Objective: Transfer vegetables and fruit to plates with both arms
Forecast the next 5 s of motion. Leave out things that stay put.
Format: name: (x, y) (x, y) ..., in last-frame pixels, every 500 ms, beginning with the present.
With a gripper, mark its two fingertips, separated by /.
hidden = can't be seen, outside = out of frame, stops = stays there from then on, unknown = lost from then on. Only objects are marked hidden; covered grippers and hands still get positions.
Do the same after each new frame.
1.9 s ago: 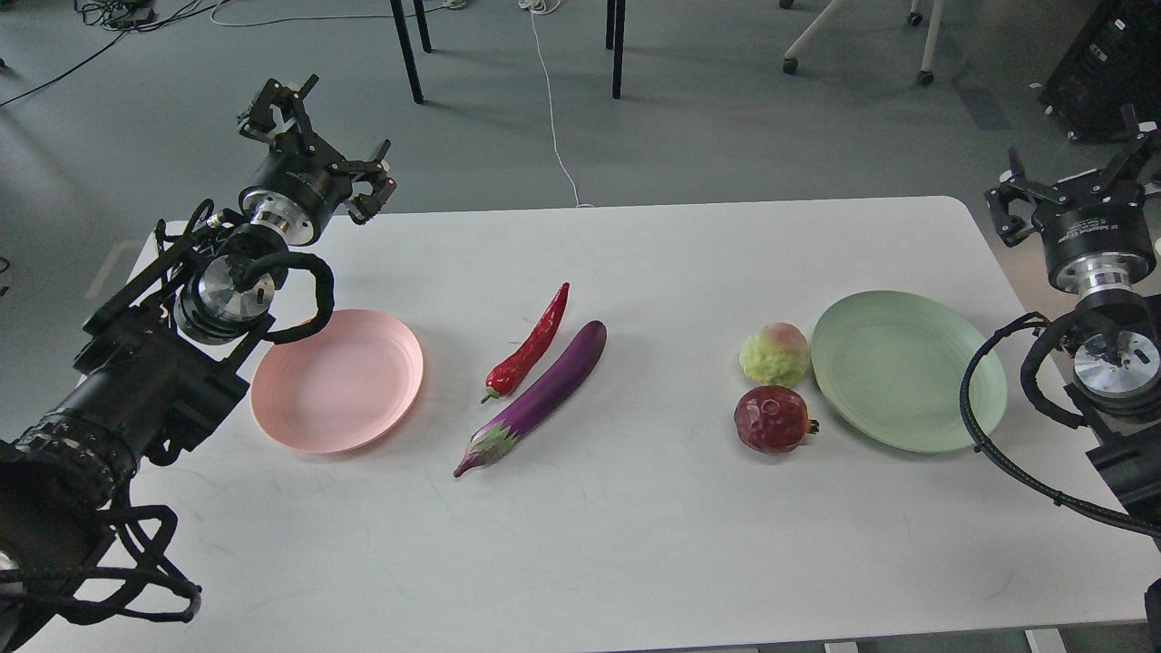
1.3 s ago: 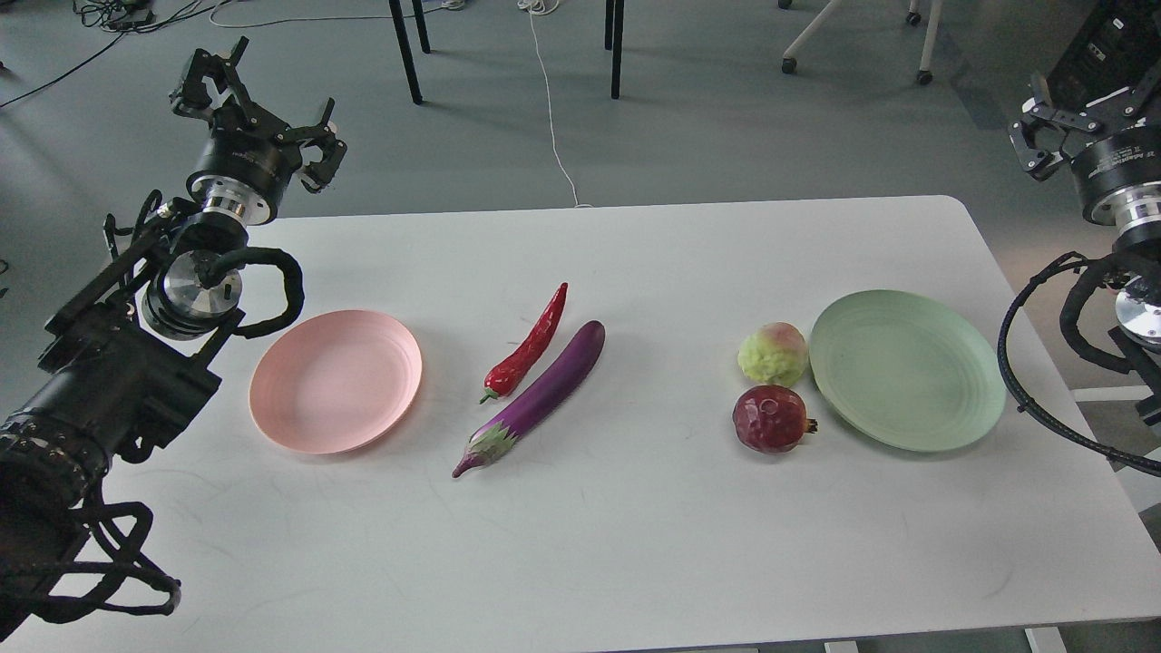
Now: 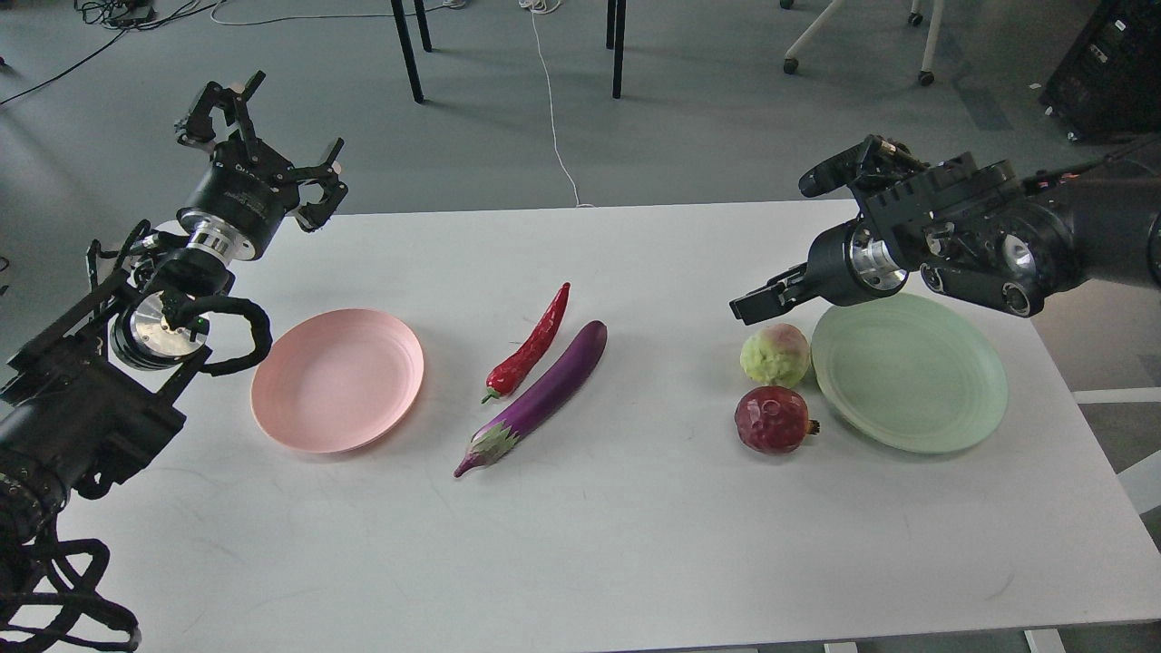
green-pink peach: (775, 355) (775, 355) (819, 310) (928, 309) (949, 352) (938, 360) stops
dark red pomegranate: (773, 419) (773, 419) (773, 419) (773, 419) (773, 419) (773, 419) (773, 419) (773, 419) (770, 420) (783, 356) (848, 361)
robot's left gripper: (264, 78)/(339, 137) (260, 100)/(333, 157) (249, 100)/(323, 157) (238, 97)/(313, 155) (237, 96)/(312, 154) (234, 95)/(309, 153) (224, 88)/(301, 147) (201, 83)/(280, 143) stops
robot's right gripper: (741, 305)/(795, 277) (743, 356)/(789, 323) (757, 337)/(786, 318) (910, 298)/(949, 289) (927, 347)/(972, 340) (913, 330)/(975, 322) (767, 303)/(822, 284) (720, 398)/(766, 360) (746, 431)/(780, 398) (755, 366)/(788, 341) (842, 371)/(881, 350)

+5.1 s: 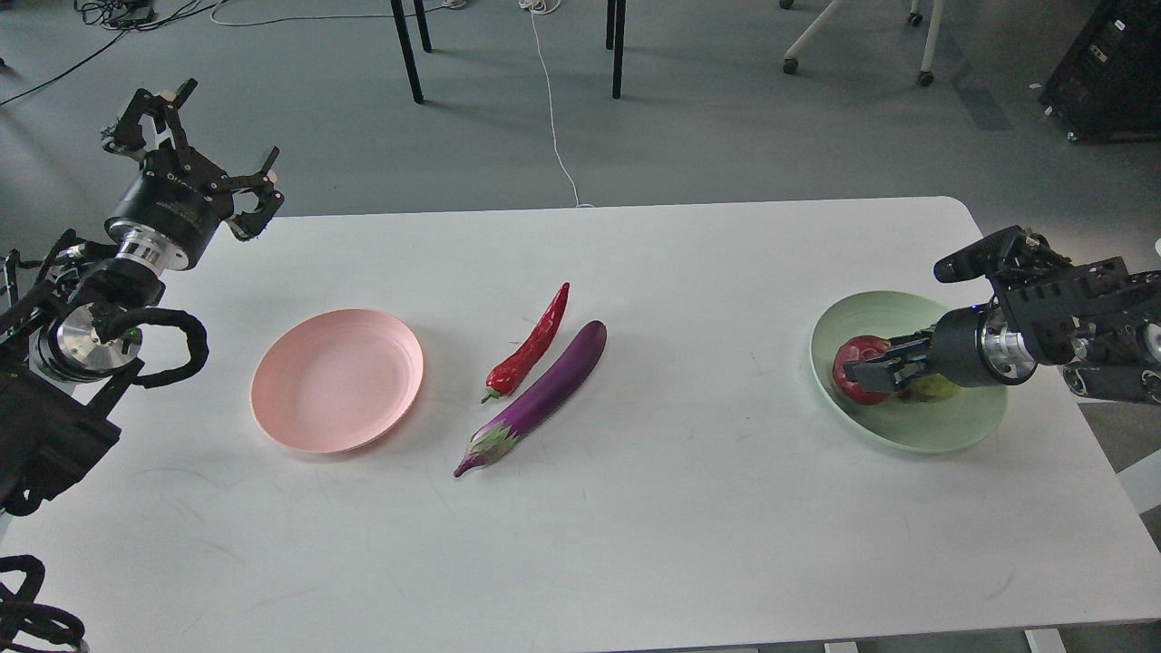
dark red pomegranate: (865, 368) (857, 348) (850, 333) stops
purple eggplant: (539, 397) (539, 397) (539, 397) (539, 397) (539, 397) (539, 397) (539, 397) (541, 333) (372, 349) (332, 387) (337, 390)
robot's left gripper: (194, 86)/(273, 146) (191, 84)/(270, 144) (277, 74)/(319, 154) (451, 207)/(403, 219) (557, 358)/(509, 315) (580, 407)/(541, 360) (551, 419)/(536, 401) (546, 355)/(537, 345) (347, 395)/(333, 384) (350, 396)/(302, 363) (495, 303)/(447, 276)
robot's right gripper: (851, 375)/(895, 353) (844, 351)/(900, 325) (775, 166)/(820, 182) (923, 17)/(908, 85) (1112, 36)/(1017, 105) (1128, 86)/(1021, 143) (1123, 88)/(1017, 145) (1127, 76)/(1019, 135) (1118, 63)/(1011, 124) stops

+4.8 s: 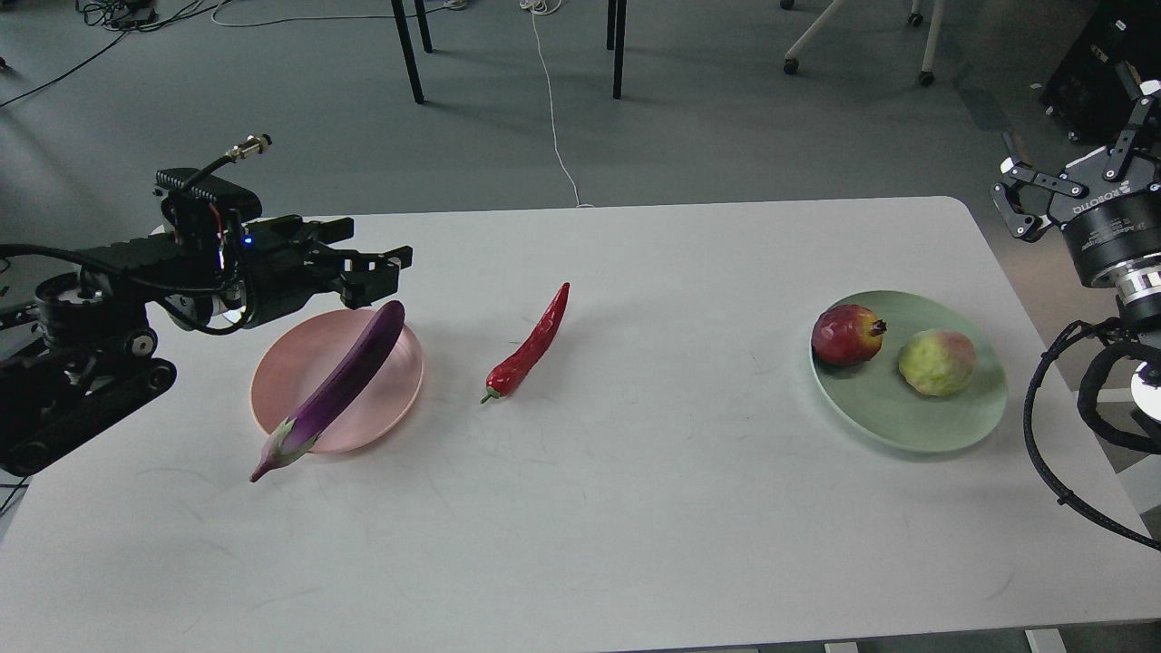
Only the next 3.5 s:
red chili pepper: (532, 346) (532, 346) (535, 346) (516, 323) (372, 336) (303, 351) (313, 362) (312, 363)
robot's left gripper: (412, 264)/(359, 241) (546, 372)/(503, 336) (536, 387)/(512, 365) (499, 352)/(491, 345) (286, 322)/(274, 314) (293, 381)/(249, 351) (289, 236)/(228, 238) (280, 10)/(311, 92)
robot's right gripper: (1121, 66)/(1014, 128) (1136, 59)/(1026, 122) (1138, 58)/(1027, 120) (1149, 53)/(1037, 117) (1156, 51)/(1042, 115) outside/(1053, 110) outside/(1056, 104) outside/(1065, 77)

